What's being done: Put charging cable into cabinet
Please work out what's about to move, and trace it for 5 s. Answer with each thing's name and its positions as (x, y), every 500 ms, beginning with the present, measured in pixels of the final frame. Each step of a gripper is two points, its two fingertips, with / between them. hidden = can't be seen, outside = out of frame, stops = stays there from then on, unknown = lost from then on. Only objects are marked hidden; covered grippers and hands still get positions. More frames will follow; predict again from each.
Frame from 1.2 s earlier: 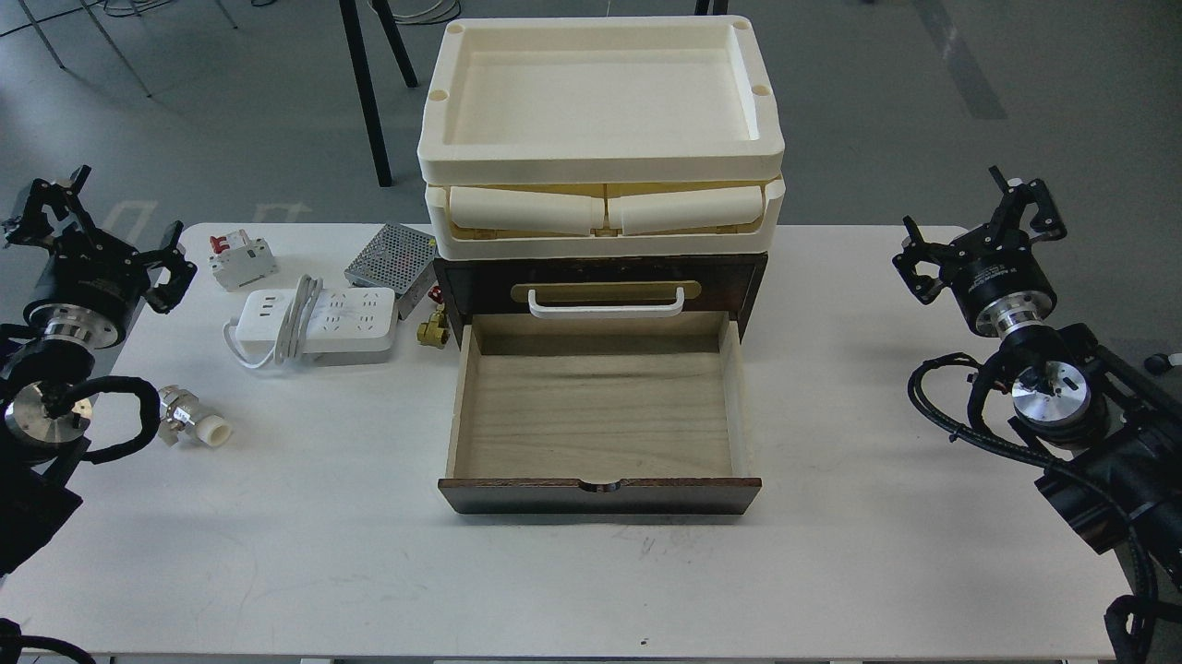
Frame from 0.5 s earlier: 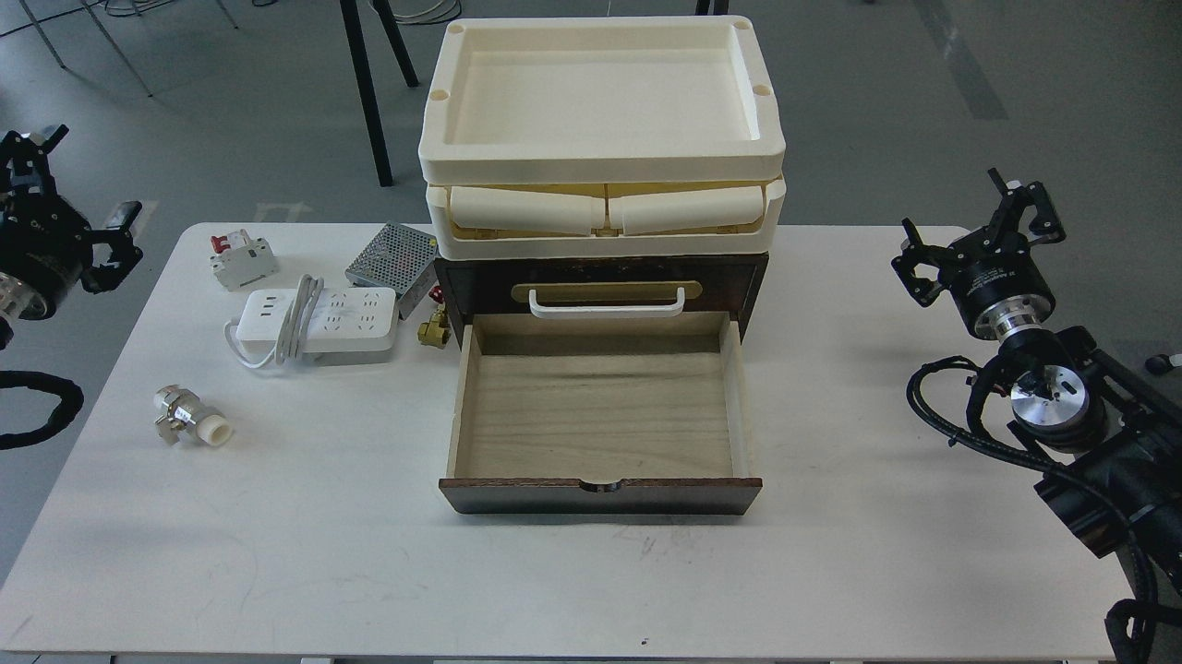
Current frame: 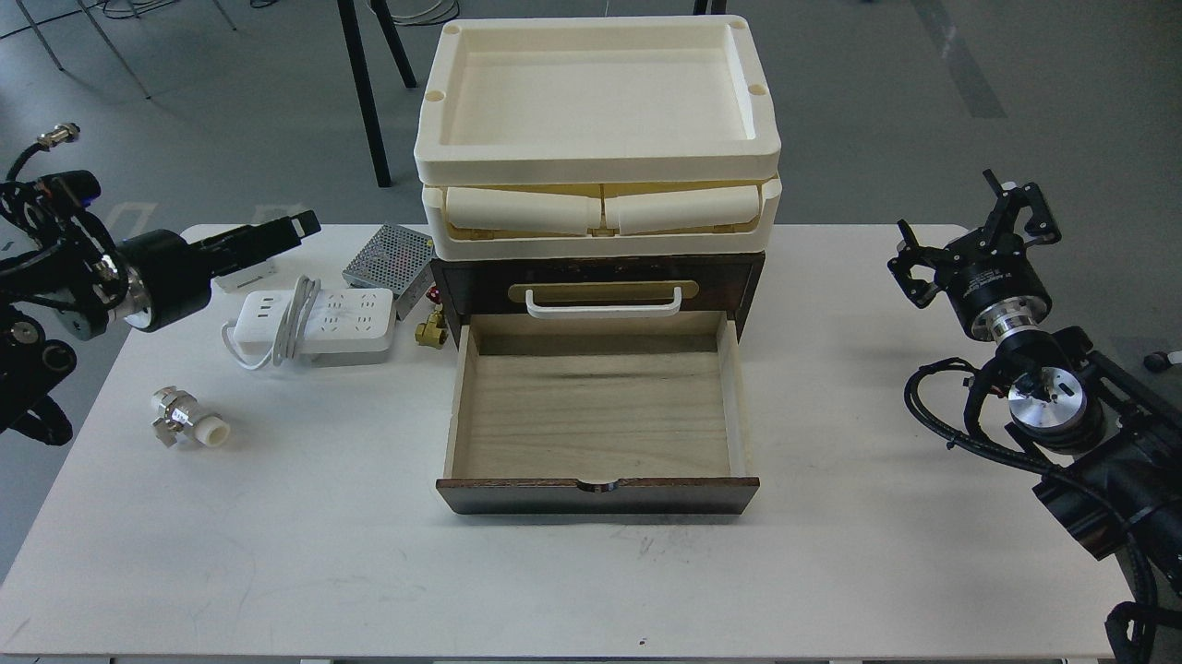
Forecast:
white power strip with coiled cable: (314, 323) (314, 323) (314, 323) (291, 301) (252, 270) (275, 190) (525, 211) (659, 363) (664, 411) (615, 399) (581, 407)
robot's left gripper: (307, 225)/(262, 251) (333, 317)/(276, 308) (331, 323)/(300, 319) (318, 323)/(315, 323) (280, 267)/(277, 267) (172, 174)/(171, 174) (490, 188)/(489, 188) (634, 419)/(632, 418) (635, 397)/(631, 395) (594, 389)/(589, 387) (567, 396)/(538, 388)

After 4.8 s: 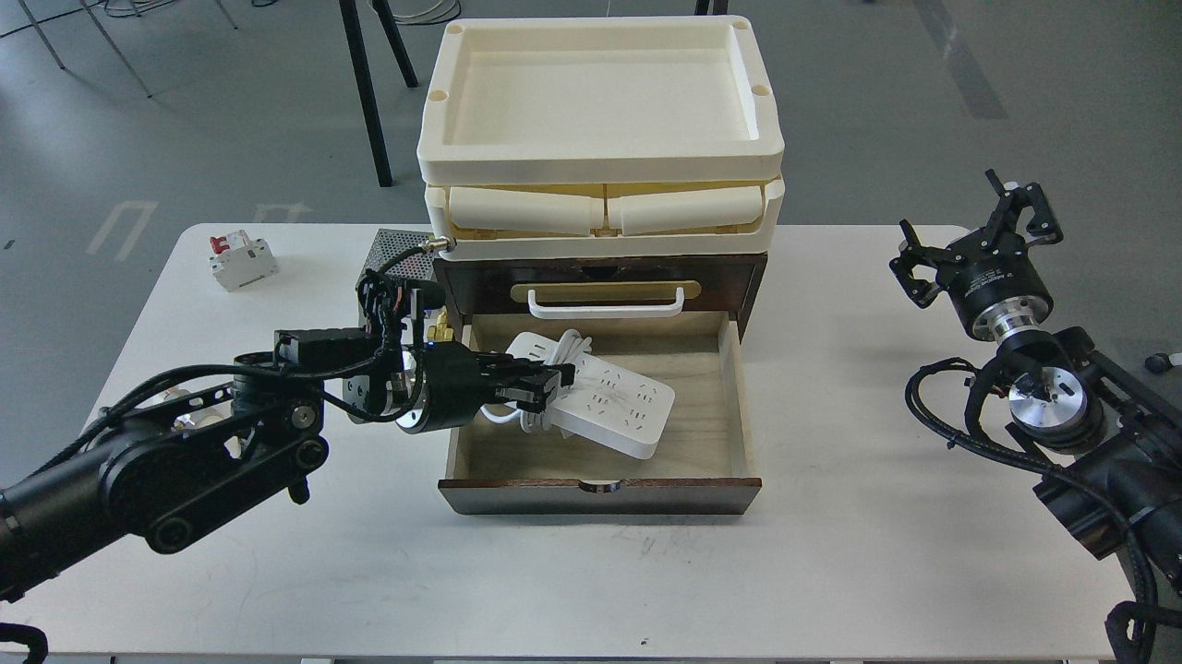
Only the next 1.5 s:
white power strip with coiled cable: (584, 393) (577, 427) stops
robot's left gripper: (568, 388)/(548, 382) (570, 371)/(536, 366) (272, 9)/(354, 105) (58, 94)/(158, 157)

